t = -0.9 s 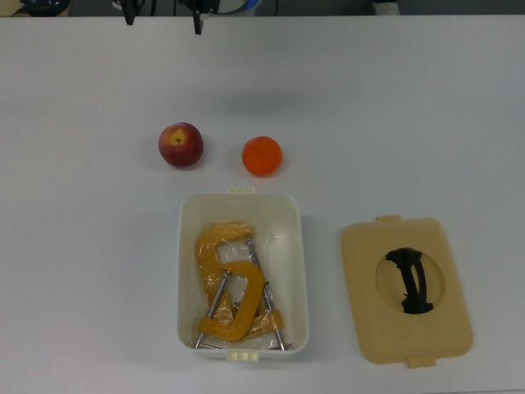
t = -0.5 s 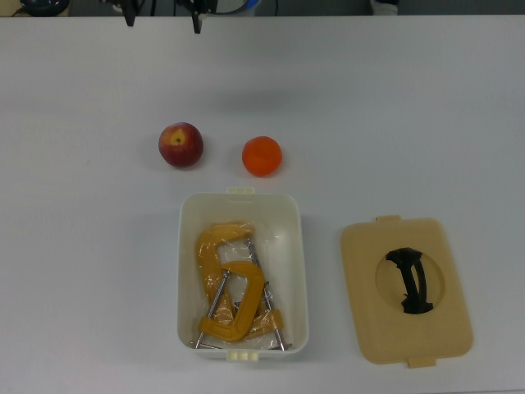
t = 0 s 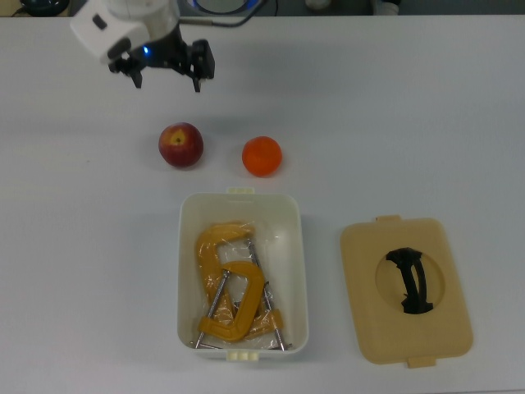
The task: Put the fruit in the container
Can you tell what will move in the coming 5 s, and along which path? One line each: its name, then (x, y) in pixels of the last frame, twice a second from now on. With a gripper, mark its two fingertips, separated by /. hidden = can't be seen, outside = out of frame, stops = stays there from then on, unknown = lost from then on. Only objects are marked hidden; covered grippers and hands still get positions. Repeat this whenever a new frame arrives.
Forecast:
red apple: (180, 145) (180, 145) (183, 148) (175, 144) (193, 188) (221, 249) (224, 246) stops
orange: (262, 156) (262, 156) (262, 156) (262, 156) (262, 156) (262, 156) (262, 156) (262, 156) (262, 156) (254, 155) (227, 168)
gripper: (141, 84)/(195, 88) (159, 125)/(207, 127) (167, 142)/(207, 143) (153, 139)/(198, 141) (165, 184)/(219, 190) (174, 214)/(234, 225) (199, 151)/(252, 161) (220, 146)/(268, 151) (241, 152)/(286, 153) (240, 154)/(278, 155) (192, 143)/(242, 150)

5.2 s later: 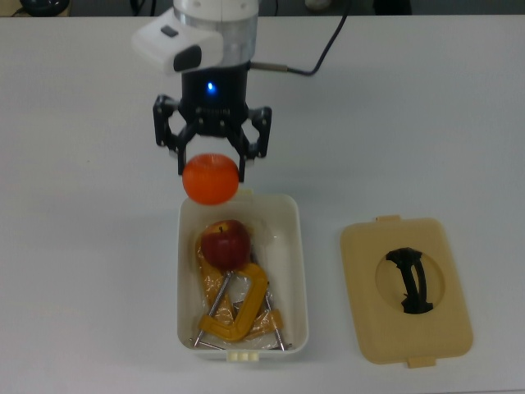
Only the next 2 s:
orange: (211, 178) (206, 255) (218, 329) stops
gripper: (185, 174)/(237, 180) (188, 210)/(248, 216) (172, 146)/(229, 159) (151, 59)/(210, 74) (126, 4)/(189, 16)

